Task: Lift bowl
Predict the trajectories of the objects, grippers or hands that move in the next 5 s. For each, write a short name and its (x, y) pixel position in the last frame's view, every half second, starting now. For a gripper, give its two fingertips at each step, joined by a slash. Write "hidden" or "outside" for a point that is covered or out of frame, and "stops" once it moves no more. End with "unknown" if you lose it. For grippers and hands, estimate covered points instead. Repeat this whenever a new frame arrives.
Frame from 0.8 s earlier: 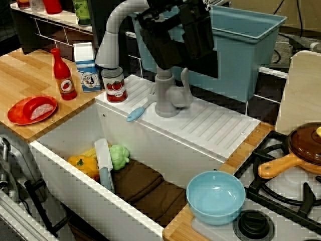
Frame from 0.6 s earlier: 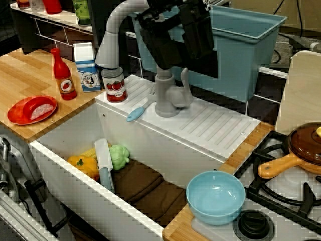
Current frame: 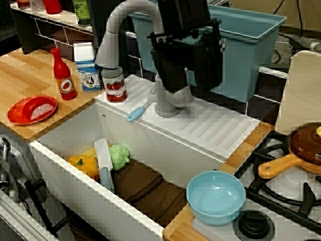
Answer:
light blue bowl: (216, 197) (216, 197) (216, 197) (216, 197) (216, 197) (216, 197) (216, 197) (213, 196) (209, 192) (204, 187) (201, 166)
black robot gripper: (176, 90)/(209, 89) (175, 126)/(203, 134) (169, 141)/(197, 149) (165, 154)/(193, 161) (169, 160)/(197, 168) (171, 170)/(199, 178) (172, 181)/(200, 189) (179, 185)/(197, 190) (183, 183)/(191, 185) (176, 180)/(184, 182) (170, 160)/(179, 162)

